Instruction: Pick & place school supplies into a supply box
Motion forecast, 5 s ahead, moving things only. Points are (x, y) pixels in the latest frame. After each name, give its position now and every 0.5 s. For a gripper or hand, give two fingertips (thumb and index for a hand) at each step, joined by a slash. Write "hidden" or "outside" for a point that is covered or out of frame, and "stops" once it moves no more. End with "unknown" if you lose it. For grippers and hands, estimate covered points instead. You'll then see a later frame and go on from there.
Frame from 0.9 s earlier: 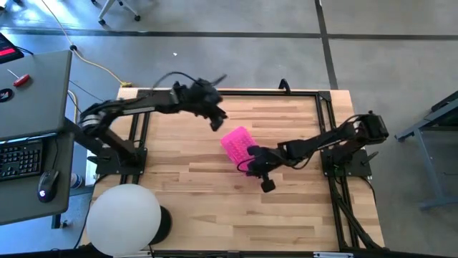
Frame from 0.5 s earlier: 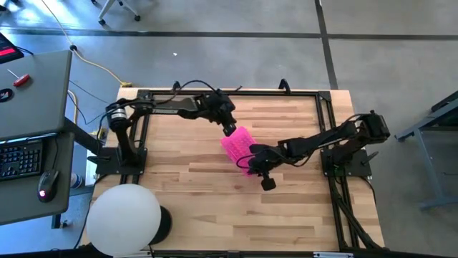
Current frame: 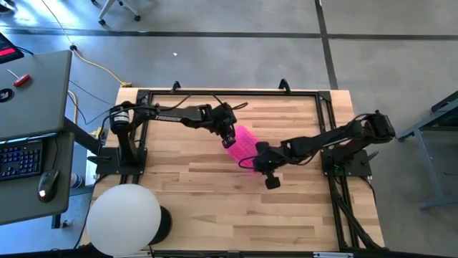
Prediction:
robot's left gripper: (233, 134)/(233, 134) (233, 140)/(233, 140) (233, 145)/(233, 145) (234, 143)/(234, 144) (198, 113)/(198, 115) (175, 139)/(175, 140) (181, 146)/(181, 148) stops
robot's right gripper: (257, 169)/(257, 169) (269, 157)/(269, 157) (271, 151)/(271, 151) (268, 152)/(268, 152) (286, 145)/(286, 145) (297, 147)/(297, 147) (288, 153)/(288, 153) stops

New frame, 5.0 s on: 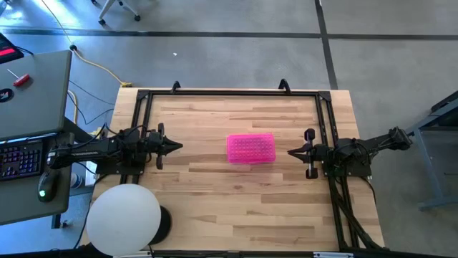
gloved human hand: outside outside outside (29, 181)/(38, 177) (35, 181)/(46, 176) (38, 181)/(50, 175) stops

